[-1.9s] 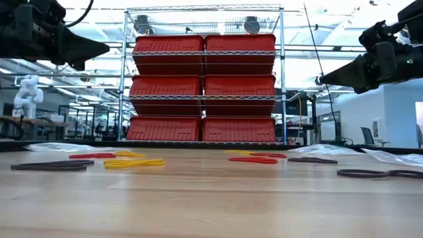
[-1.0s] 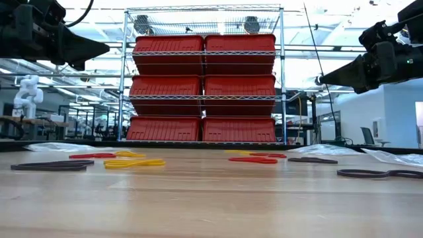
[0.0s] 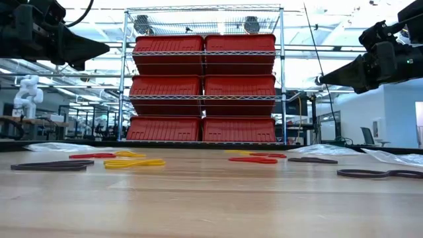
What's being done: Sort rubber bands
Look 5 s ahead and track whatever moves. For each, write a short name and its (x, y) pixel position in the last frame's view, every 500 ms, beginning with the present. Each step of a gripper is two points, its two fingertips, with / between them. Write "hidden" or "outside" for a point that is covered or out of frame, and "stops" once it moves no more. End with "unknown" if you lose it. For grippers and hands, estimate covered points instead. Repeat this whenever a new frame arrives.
clear zip bag with white label: (324, 150) (324, 150) (324, 150) (324, 150) (324, 150) (324, 150) (292, 149) (292, 149) (293, 149) (285, 132) (274, 110)
robot's right gripper: (318, 82)/(318, 82) (315, 61)/(315, 61) (327, 115)/(327, 115) (323, 129)/(325, 128) (327, 136)/(327, 132) (336, 153)/(339, 150) (285, 137)/(289, 139) (301, 144)/(299, 140) (302, 160)/(299, 155) (297, 144)/(297, 144) (287, 89)/(287, 89)

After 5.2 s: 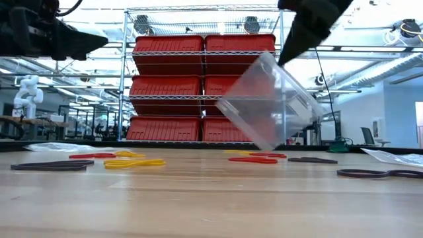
clear zip bag with white label: (270, 101) (230, 103) (190, 104) (164, 105) (160, 103) (162, 103) (161, 103) (159, 104) (157, 105) (161, 107) (166, 110)
robot's left gripper: (108, 43)/(107, 43) (112, 26)/(111, 25) (145, 37)/(140, 29) (168, 57)/(165, 54) (164, 71)/(163, 70) (165, 67)/(165, 67) (166, 67)/(166, 67) (166, 65)/(166, 65) (167, 64)/(167, 64) (171, 54)/(169, 51) (171, 59)/(170, 57)
robot's right gripper: (277, 65)/(277, 65) (248, 44)/(248, 44) (197, 66)/(197, 66) (179, 69)/(179, 69) (178, 66)/(178, 66) (182, 63)/(184, 64) (177, 57)/(181, 60) (173, 55)/(174, 58) (175, 60)/(175, 60) (179, 66)/(179, 66) (178, 64)/(178, 64)

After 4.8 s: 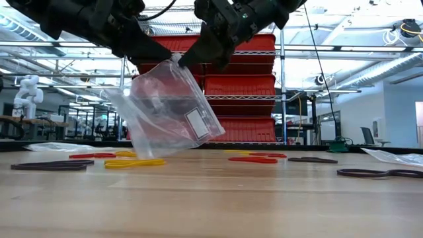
clear zip bag with white label: (165, 109) (166, 110) (168, 112) (167, 111) (162, 103) (161, 85) (161, 75) (164, 77) (168, 76) (169, 78) (169, 79)
robot's left gripper: (171, 57)/(170, 54) (176, 71)/(174, 69) (178, 62)/(177, 59) (177, 65)/(177, 64) (177, 56)/(177, 55) (172, 33)/(172, 33) (168, 26)/(168, 26) (170, 26)/(170, 26) stops
robot's right gripper: (178, 64)/(178, 64) (177, 63)/(177, 64) (180, 67)/(181, 68) (179, 65)/(179, 66) (185, 72)/(185, 72) (195, 83)/(195, 83) (205, 92)/(206, 92) (217, 94)/(216, 96) (224, 54)/(225, 57) (202, 48)/(202, 48) (192, 51)/(192, 51)

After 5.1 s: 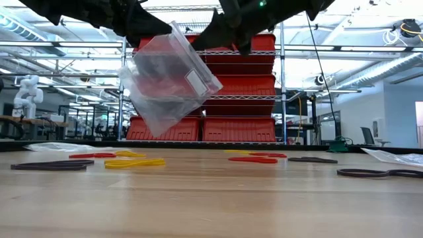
clear zip bag with white label: (169, 79) (162, 82) (156, 85) (169, 85) (163, 84) (158, 82) (154, 76) (149, 69) (145, 67) (155, 69) (152, 62)
robot's left gripper: (170, 30)/(170, 30) (170, 30)/(170, 30) (180, 44)/(180, 44) (181, 41)/(181, 41) (181, 40)/(181, 40) (181, 39)/(181, 39) (182, 36)/(182, 36) (182, 34)/(182, 34) (182, 33)/(182, 33) (183, 27)/(183, 27) (192, 22)/(192, 22)
robot's right gripper: (190, 49)/(190, 49) (180, 56)/(180, 56) (176, 53)/(176, 53) (183, 71)/(184, 72) (171, 69)/(174, 74) (164, 72)/(164, 72) (164, 63)/(165, 63) (157, 56)/(162, 69) (158, 43)/(163, 53) (158, 55)/(158, 56) (156, 48)/(159, 53)

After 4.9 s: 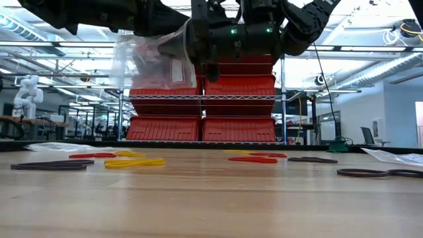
clear zip bag with white label: (153, 60) (146, 67) (157, 67) (175, 79) (176, 85) (175, 87) (174, 89) stops
robot's left gripper: (193, 22)/(193, 22) (192, 27)/(192, 27) (191, 24)/(191, 24) (191, 26)/(191, 26) (190, 31)/(190, 31) (190, 33)/(190, 33) (189, 37)/(189, 37) (189, 36)/(189, 36) (189, 38)/(189, 38) stops
robot's right gripper: (157, 48)/(159, 51) (156, 64)/(161, 76) (167, 54)/(172, 68) (193, 44)/(196, 56) (244, 46)/(244, 58) (370, 85)/(350, 95) outside outside (360, 157)/(359, 157) (360, 158)/(346, 158) (322, 160)/(321, 160)

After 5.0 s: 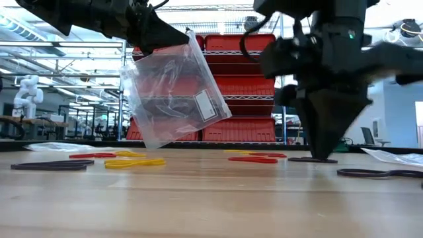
clear zip bag with white label: (173, 91) (173, 91) (173, 92) (173, 92) (173, 93) (173, 93) (174, 92) (175, 90) (175, 85) (175, 80) (178, 77)
dark rubber band: (383, 174) (387, 175) (406, 179) (414, 180) (413, 179) (411, 178) hidden hidden hidden hidden (217, 61)
robot's left gripper: (188, 40)/(188, 40) (188, 40)/(188, 40) (188, 40)/(188, 40) (188, 41)/(188, 41) (188, 41)/(188, 41) (188, 41)/(188, 41) (188, 41)/(188, 41) (187, 34)/(187, 34) (188, 26)/(188, 26) (188, 20)/(188, 20) (187, 19)/(187, 19)
robot's right gripper: (322, 160)/(321, 160) (354, 175)/(354, 175) (407, 164)/(404, 164) outside/(421, 158) outside outside (347, 152)/(347, 152) (235, 51)/(235, 51) (220, 22)/(220, 22) (204, 41)/(204, 41) (209, 37)/(209, 37)

